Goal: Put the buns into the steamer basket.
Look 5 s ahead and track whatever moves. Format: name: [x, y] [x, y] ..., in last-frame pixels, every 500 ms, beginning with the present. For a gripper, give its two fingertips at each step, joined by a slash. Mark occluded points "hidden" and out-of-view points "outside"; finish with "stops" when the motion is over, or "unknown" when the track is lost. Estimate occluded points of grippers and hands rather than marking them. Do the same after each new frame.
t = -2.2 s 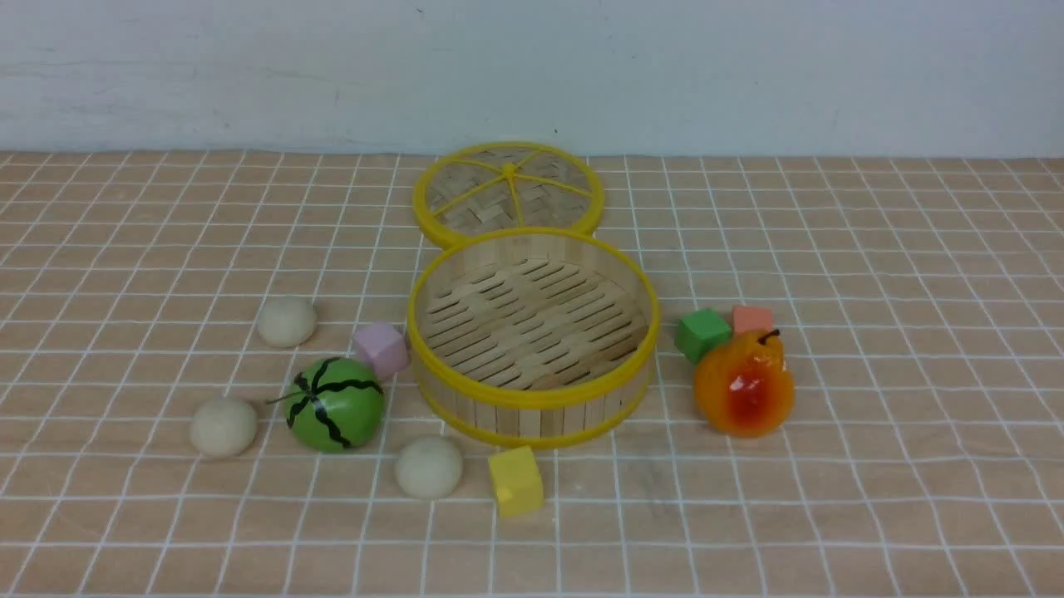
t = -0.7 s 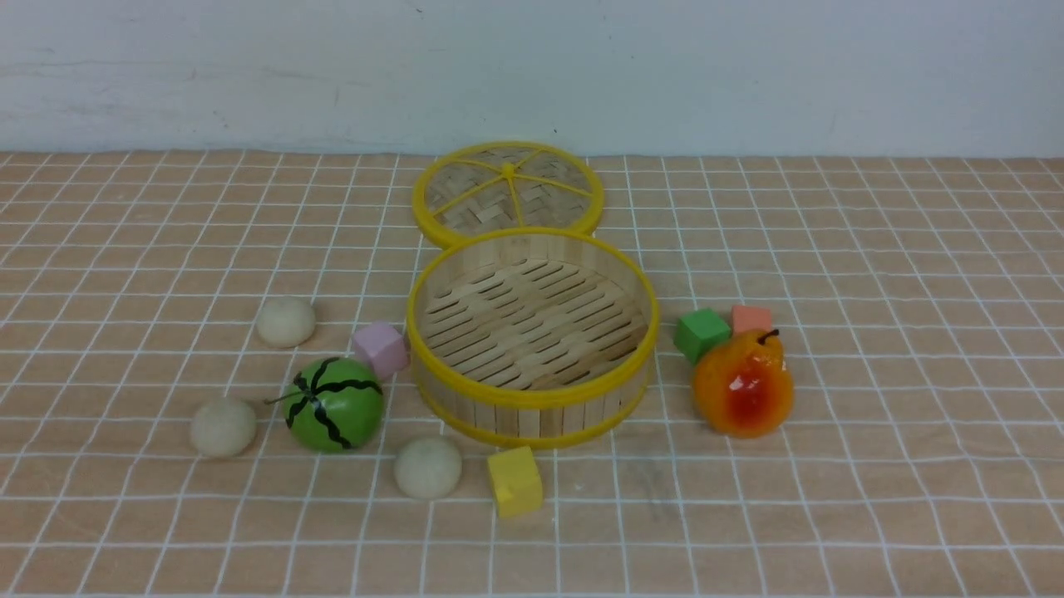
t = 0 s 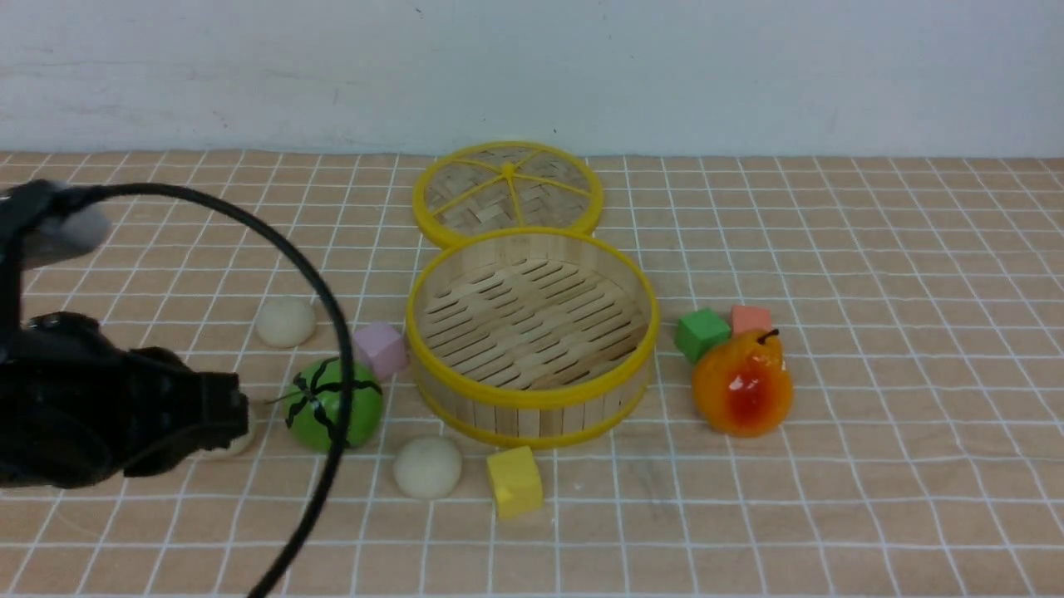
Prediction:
white bun: [427, 467] [427, 467] [427, 467] [443, 444] [483, 388] [521, 360] [537, 368] stops
robot's left gripper: [230, 394]/[245, 391] [423, 452]/[444, 453] [449, 424]/[470, 427] [439, 453]/[464, 458] [469, 453]/[469, 453] [562, 322]/[562, 322] [534, 345]/[570, 347] [356, 205]/[403, 201] [194, 332]/[232, 317] [222, 397]/[257, 382] [238, 404]/[246, 401]

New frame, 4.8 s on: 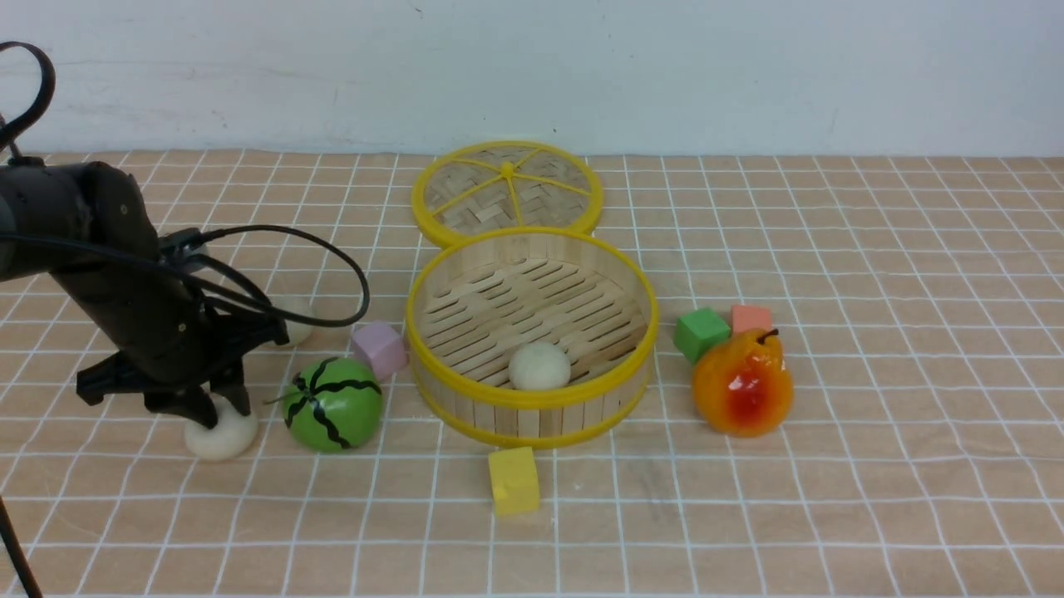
white bun: [219, 429] [213, 432] [274, 309] [425, 320] [575, 331] [602, 331] stops
robot's left gripper: [227, 407]/[256, 396] [226, 407]/[226, 407] [289, 267]/[289, 267] [579, 217]/[579, 217] [619, 316]/[624, 316] [587, 243]/[643, 242] [317, 99]/[378, 87] [267, 252]/[312, 237] [293, 309]/[329, 298] [278, 274]/[315, 265] [283, 304]/[318, 296]

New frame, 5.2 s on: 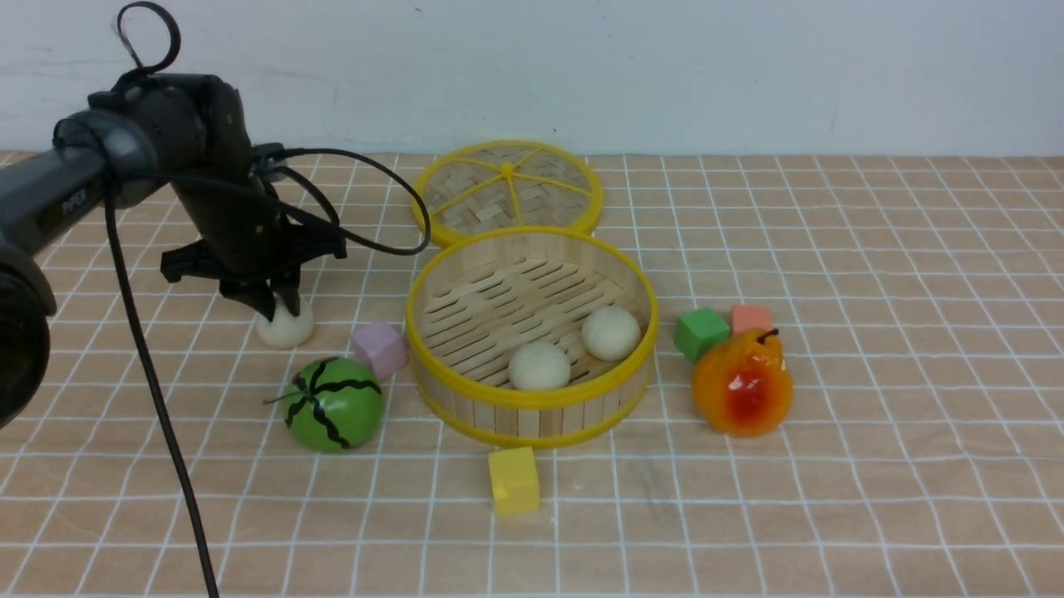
white bun: [286, 321] [331, 274] [479, 265] [485, 303] [483, 308] [481, 312] stops
robot's left gripper: [292, 302]/[309, 298] [329, 224]/[330, 224] [512, 238]/[513, 238] [499, 284]/[517, 281] [417, 100]/[465, 92] outside outside outside outside outside outside

